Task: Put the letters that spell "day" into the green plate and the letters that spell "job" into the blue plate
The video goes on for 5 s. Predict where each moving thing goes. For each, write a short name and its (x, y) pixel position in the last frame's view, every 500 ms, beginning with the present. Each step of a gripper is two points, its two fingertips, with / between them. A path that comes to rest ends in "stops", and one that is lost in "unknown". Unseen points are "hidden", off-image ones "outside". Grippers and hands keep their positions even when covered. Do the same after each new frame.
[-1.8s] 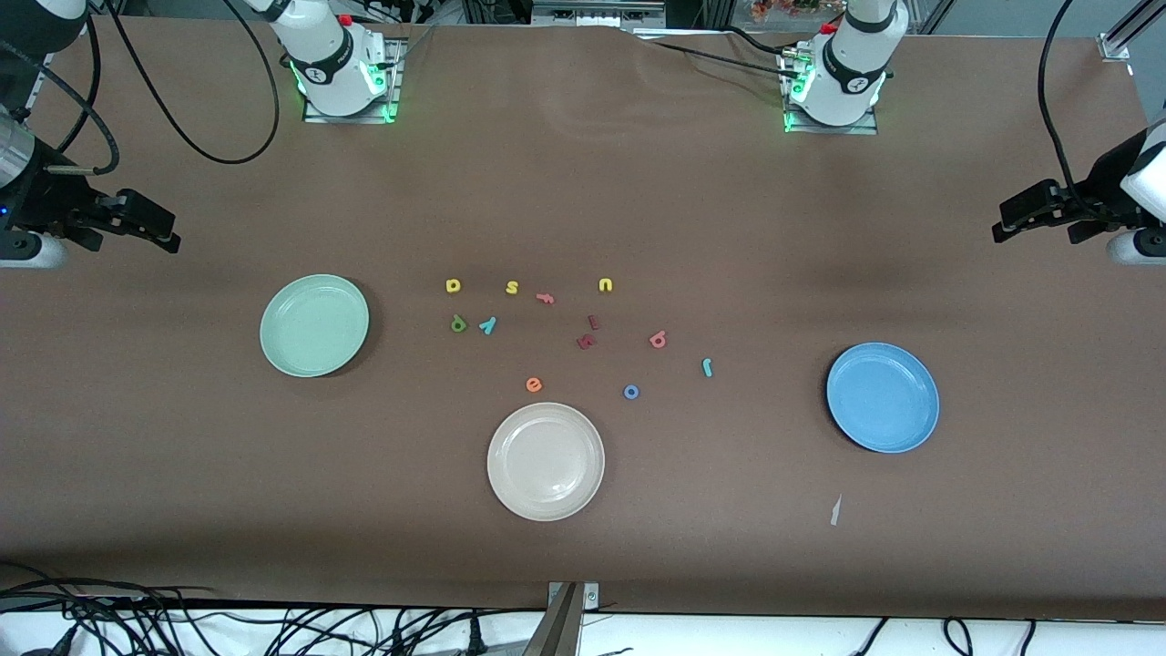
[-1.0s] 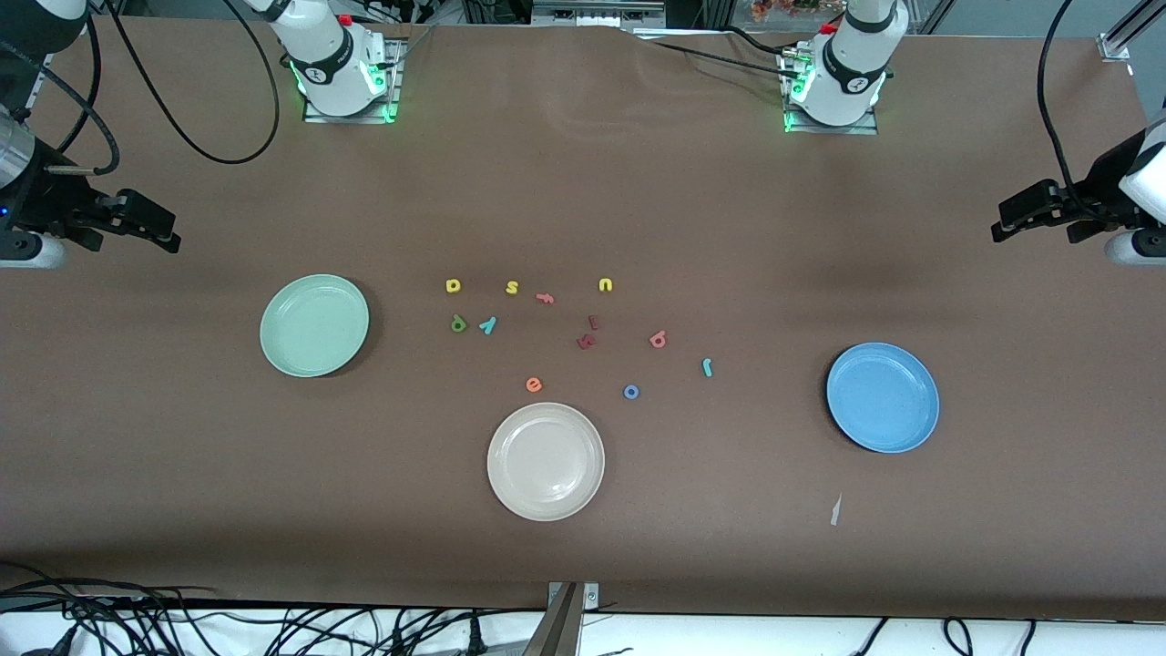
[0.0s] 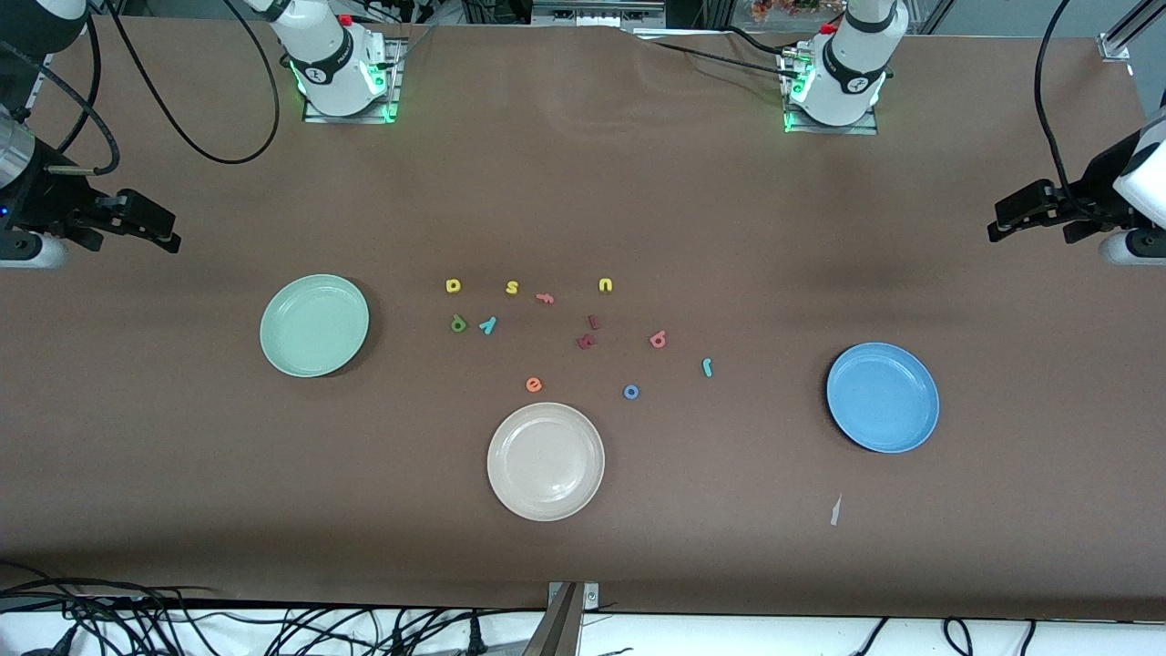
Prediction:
robot's left gripper: (991, 235)/(1062, 237) (989, 235)/(1060, 237) (989, 235)/(1060, 237) (989, 235)/(1060, 237) (989, 235)/(1060, 237) (989, 235)/(1059, 237) (989, 235)/(1059, 237) (989, 235)/(1059, 237) (963, 246)/(1031, 249) (863, 287)/(923, 296) (762, 339)/(816, 343)
robot's right gripper: (103, 245)/(174, 247) (103, 245)/(174, 246) (103, 245)/(175, 246) (103, 245)/(175, 246) (104, 245)/(175, 247) (104, 245)/(175, 247) (104, 245)/(175, 247) (105, 245)/(175, 247) (105, 245)/(175, 247) (106, 245)/(176, 247) (145, 249)/(214, 251)

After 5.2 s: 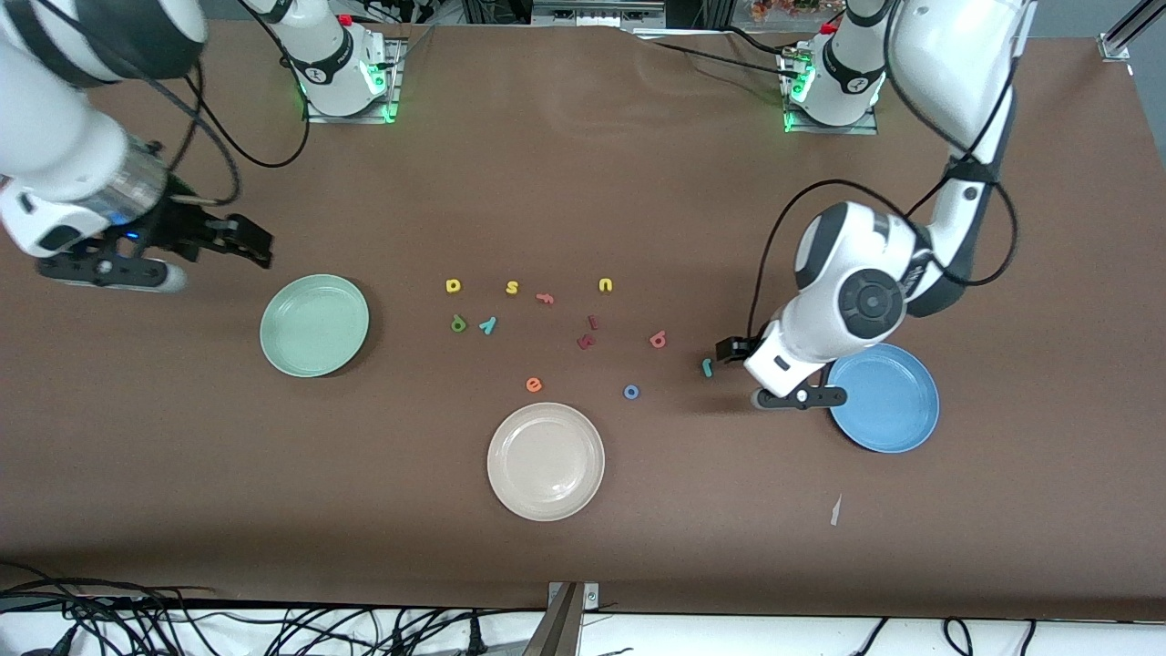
teal letter j: (707, 368) hidden hidden hidden hidden hidden hidden hidden hidden hidden (853, 394)
green letter d: (457, 323) (457, 323) (457, 323) (457, 323) (457, 323) (457, 323) (457, 323) (432, 324) (368, 324) (313, 316) (319, 317)
robot's left gripper: (726, 357)/(778, 356) (689, 377)/(736, 369) (678, 374)/(720, 367) (686, 371)/(712, 366) (693, 368)/(700, 367) (726, 363)/(734, 362) (812, 365)/(820, 367) (865, 375)/(873, 379) (850, 384)/(878, 399) (744, 373)/(795, 380) (671, 358)/(720, 354)
robot's right gripper: (201, 256)/(267, 263) (306, 295)/(363, 311) (357, 302)/(410, 316) (425, 317)/(459, 333) (442, 314)/(467, 328) (443, 313)/(468, 326) (449, 316)/(465, 325) (443, 320)/(457, 328) (350, 313)/(367, 320) (305, 308)/(321, 313) (312, 297)/(355, 312)

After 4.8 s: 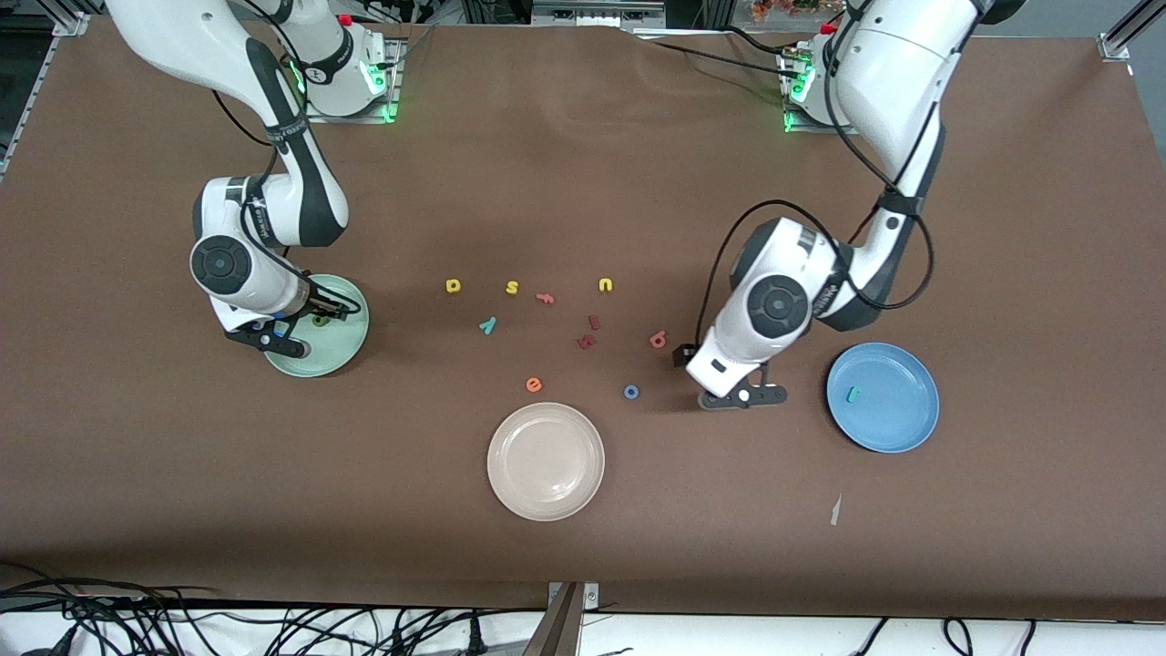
yellow letter a: (452, 284) (452, 284) hidden hidden (452, 284) hidden hidden hidden hidden (346, 304) (346, 304)
red letter b: (658, 339) hidden hidden hidden hidden hidden hidden hidden hidden (878, 370) (878, 370)
robot's left gripper: (688, 364)/(738, 361) (643, 351)/(689, 344) (638, 348)/(677, 343) (640, 343)/(673, 338) (648, 341)/(665, 339) (657, 345)/(672, 343) (750, 357)/(767, 357) (840, 370)/(856, 375) (871, 372)/(898, 383) (782, 373)/(832, 382) (681, 377)/(731, 372)
robot's right gripper: (303, 304)/(336, 314) (368, 287)/(409, 309) (426, 263)/(458, 290) (438, 274)/(465, 299) (449, 283)/(460, 293) (417, 282)/(429, 291) (319, 304)/(334, 311) (328, 296)/(354, 310) (368, 300)/(410, 324) (447, 308)/(485, 328) (464, 317)/(491, 331)

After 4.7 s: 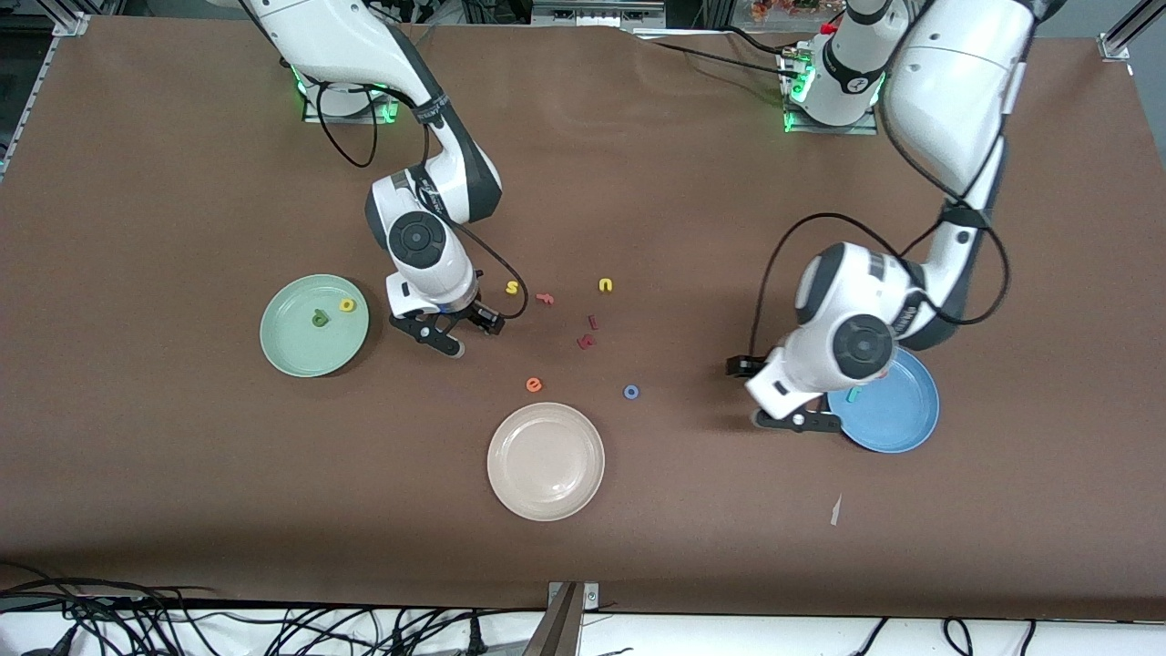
robot's left gripper: (736, 372)/(787, 376) (651, 388)/(700, 379) (614, 402)/(659, 387) (607, 392)/(649, 378) (612, 389)/(641, 380) (619, 389)/(638, 383) (623, 388)/(636, 384) (645, 387)/(658, 383) (762, 383)/(777, 382) (829, 371)/(844, 373) (865, 369)/(882, 372)
robot's right gripper: (455, 311)/(489, 329) (468, 317)/(495, 332) (476, 321)/(494, 331) (471, 325)/(482, 331) (364, 326)/(377, 331) (290, 335)/(304, 337) (278, 331)/(303, 334) (257, 322)/(311, 328) (225, 289)/(282, 287) (152, 263)/(217, 255) (125, 234)/(193, 227)

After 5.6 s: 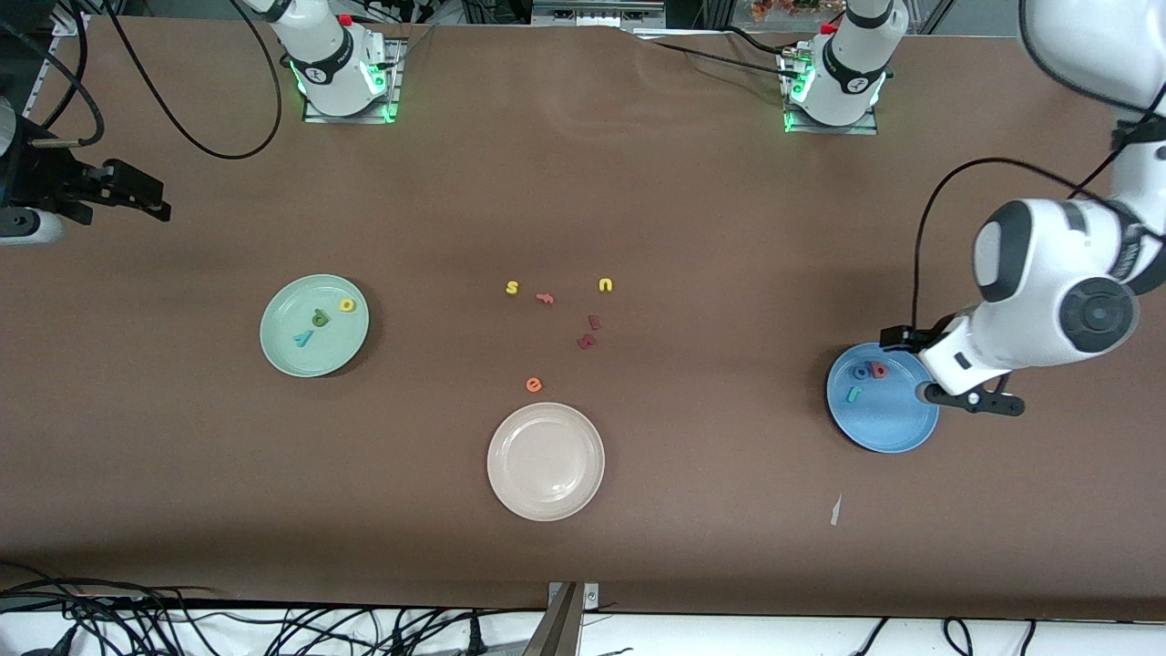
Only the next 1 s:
robot's left gripper: (885, 348)/(942, 357) (932, 313)/(997, 321) (1016, 274)/(1091, 280)
robot's right gripper: (95, 219)/(167, 216) (81, 230)/(150, 226) (99, 241)/(166, 248)

